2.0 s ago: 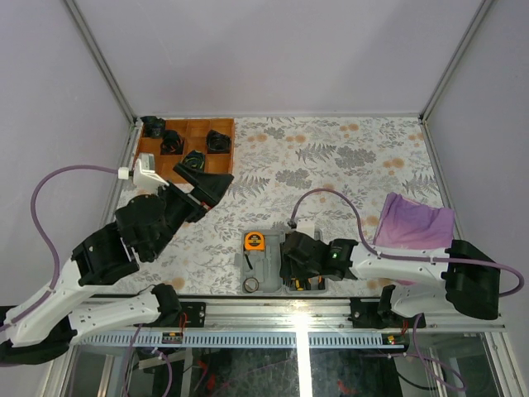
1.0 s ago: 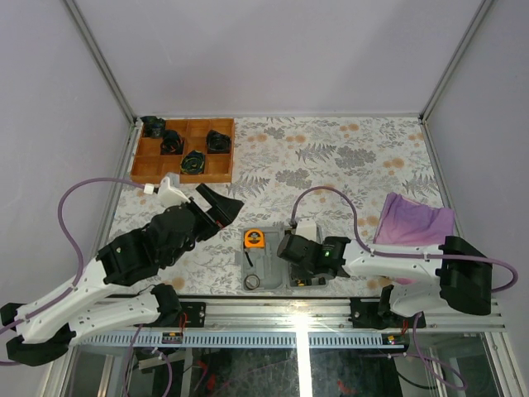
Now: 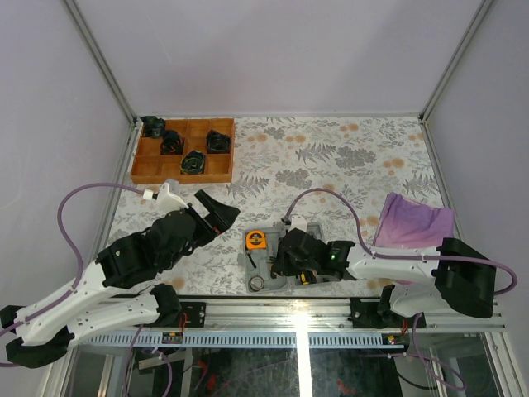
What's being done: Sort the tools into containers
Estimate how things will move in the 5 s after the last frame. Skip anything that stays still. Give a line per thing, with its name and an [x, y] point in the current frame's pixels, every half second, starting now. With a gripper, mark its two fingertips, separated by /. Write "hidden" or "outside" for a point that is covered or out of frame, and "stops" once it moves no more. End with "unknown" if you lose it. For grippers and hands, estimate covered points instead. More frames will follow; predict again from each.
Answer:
robot's left gripper: [216, 225]/[238, 210] [216, 225]/[239, 210] [217, 230]/[241, 216] [218, 244]/[244, 232] [218, 254]/[243, 243] [217, 255]/[242, 244] [223, 259]/[248, 250] [227, 252]/[248, 243] [240, 247]/[246, 244] [245, 246]/[246, 245] [245, 245]/[247, 244]
robot's right gripper: [273, 267]/[275, 267] [275, 270]/[277, 270] [280, 262]/[290, 261] [287, 262]/[292, 261] [280, 262]/[283, 261] [291, 245]/[297, 244] [308, 246]/[317, 245] [306, 245]/[319, 243] [307, 244]/[315, 243] [307, 243]/[316, 241] [311, 240]/[317, 239]

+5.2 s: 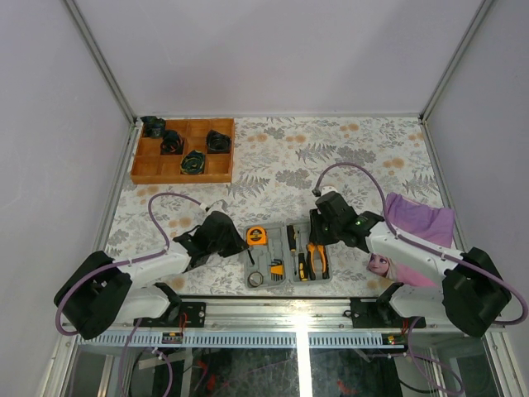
robot's left gripper: [245, 245]/[247, 244] [246, 245]/[247, 245] [246, 245]/[247, 245] [247, 246]/[248, 245] [244, 247]/[245, 246] [242, 247]/[243, 247] [242, 247]/[243, 247] [242, 247]/[243, 246] [242, 247]/[243, 246] [241, 247]/[242, 246] [232, 250]/[242, 247]
robot's right gripper: [312, 238]/[318, 237] [311, 243]/[318, 242] [312, 244]/[319, 243] [313, 247]/[319, 246] [310, 242]/[325, 240] [313, 245]/[318, 244] [308, 251]/[311, 250] [307, 251]/[309, 251] [308, 255]/[310, 255] [302, 245]/[307, 243] [328, 238]/[335, 237]

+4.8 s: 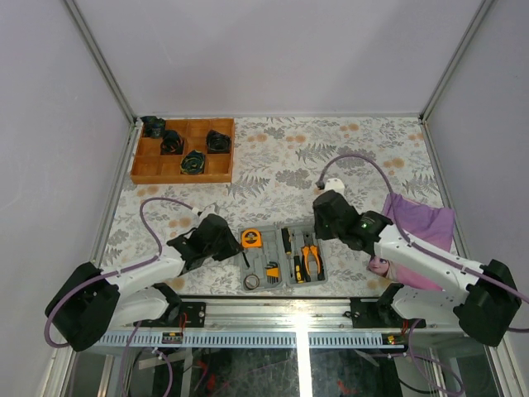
grey plastic tool case: [282, 256] [282, 256] [282, 256] [282, 256] [280, 256] [278, 255] [276, 254] stops
robot's left gripper: [237, 249]/[242, 247] [234, 250]/[240, 247] [238, 254]/[239, 253] [237, 256]/[240, 255] [237, 257]/[238, 256] [238, 256]/[239, 256] [238, 255]/[239, 255] [235, 253]/[236, 253] [240, 255]/[240, 255] [249, 249]/[250, 249] [254, 247]/[254, 247]
robot's right gripper: [316, 228]/[322, 227] [327, 242]/[333, 242] [326, 250]/[328, 250] [322, 250]/[323, 250] [319, 250]/[319, 250] [317, 251]/[317, 251] [316, 247]/[316, 247] [305, 234]/[305, 234] [293, 233]/[293, 233] [291, 238]/[291, 238] [285, 245]/[286, 246]

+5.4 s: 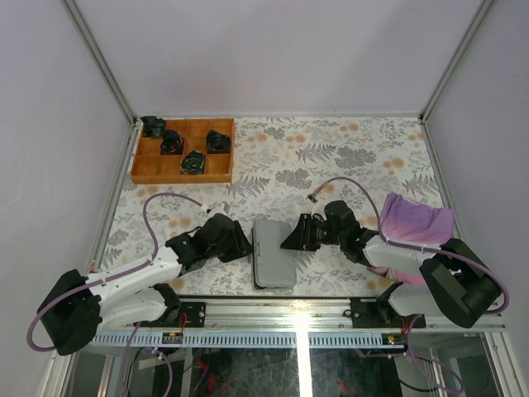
hex key set in orange holder: hidden hidden hidden hidden hidden hidden [256, 268] [258, 270] [268, 271] stops
orange-handled pliers: hidden hidden hidden hidden hidden hidden [265, 256] [265, 255] [286, 252] stops
black and yellow screwdriver: hidden hidden hidden hidden hidden hidden [270, 259] [271, 257] [292, 258] stops
robot's left gripper: [245, 252]/[254, 249] [236, 249]/[247, 245] [242, 247]/[252, 244] [234, 256]/[242, 253] [236, 257]/[241, 254] [244, 254]/[244, 254] [257, 235]/[257, 235] [250, 237]/[250, 236] [235, 250]/[235, 250] [227, 258]/[237, 254] [231, 260]/[241, 256]
robot's right gripper: [281, 245]/[284, 245] [279, 245]/[284, 244] [265, 246]/[270, 244] [256, 250]/[261, 248] [263, 253]/[269, 250] [276, 251]/[286, 247] [299, 247]/[310, 246] [300, 250]/[310, 249] [321, 241]/[336, 241] [301, 244]/[316, 240] [287, 254]/[297, 249]

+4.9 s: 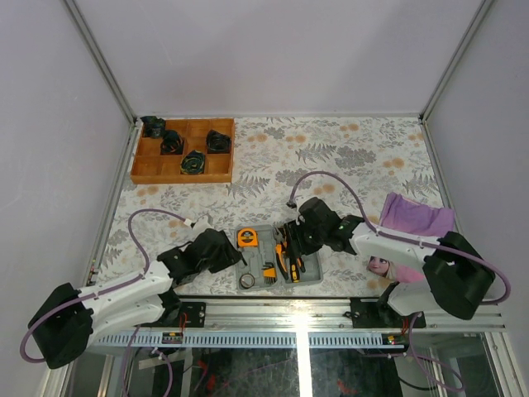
orange-handled pliers: [286, 252] [287, 249] [295, 252] [304, 257] [308, 259] [306, 258] [306, 258] [306, 258] [306, 258] [304, 256] [301, 254]
robot's left gripper: [231, 260]/[241, 256] [235, 260]/[242, 257] [236, 260]/[241, 257] [237, 259]/[242, 257] [237, 259]/[243, 257] [237, 259]/[243, 257] [237, 259]/[243, 257] [238, 258]/[242, 257] [239, 258]/[241, 257] [223, 254]/[237, 247] [261, 246]/[267, 245]
robot's right gripper: [287, 254]/[297, 249] [291, 251]/[295, 250] [312, 250]/[316, 249] [317, 258]/[321, 257] [313, 260]/[318, 258] [306, 260]/[315, 258] [310, 261]/[314, 260] [312, 261]/[314, 261] [314, 264]/[316, 263] [313, 260]/[314, 259] [308, 256]/[309, 256]

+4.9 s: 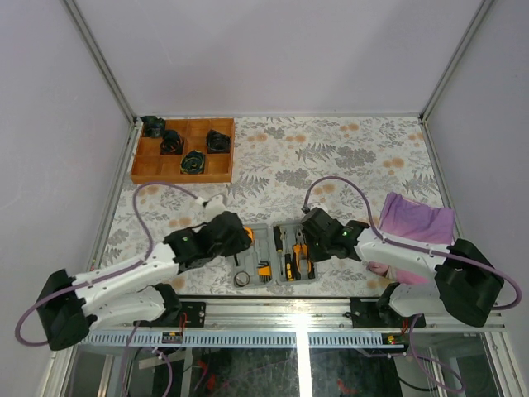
robot's left gripper: [241, 243]/[250, 240] [289, 251]/[293, 251] [295, 254]/[296, 254] [293, 256]/[294, 256] [288, 250]/[292, 250] [286, 256]/[289, 256] [288, 258]/[288, 258] [287, 257]/[289, 257] [267, 233]/[276, 232] [214, 245]/[227, 239] [223, 254]/[227, 252]
robot's right gripper: [309, 257]/[311, 257] [308, 255]/[308, 255] [307, 255]/[307, 255] [303, 254]/[303, 254] [304, 255]/[304, 255] [304, 255]/[304, 255] [302, 254]/[302, 254] [304, 252]/[304, 252] [318, 239]/[324, 238] [322, 242]/[329, 242] [313, 252]/[316, 252]

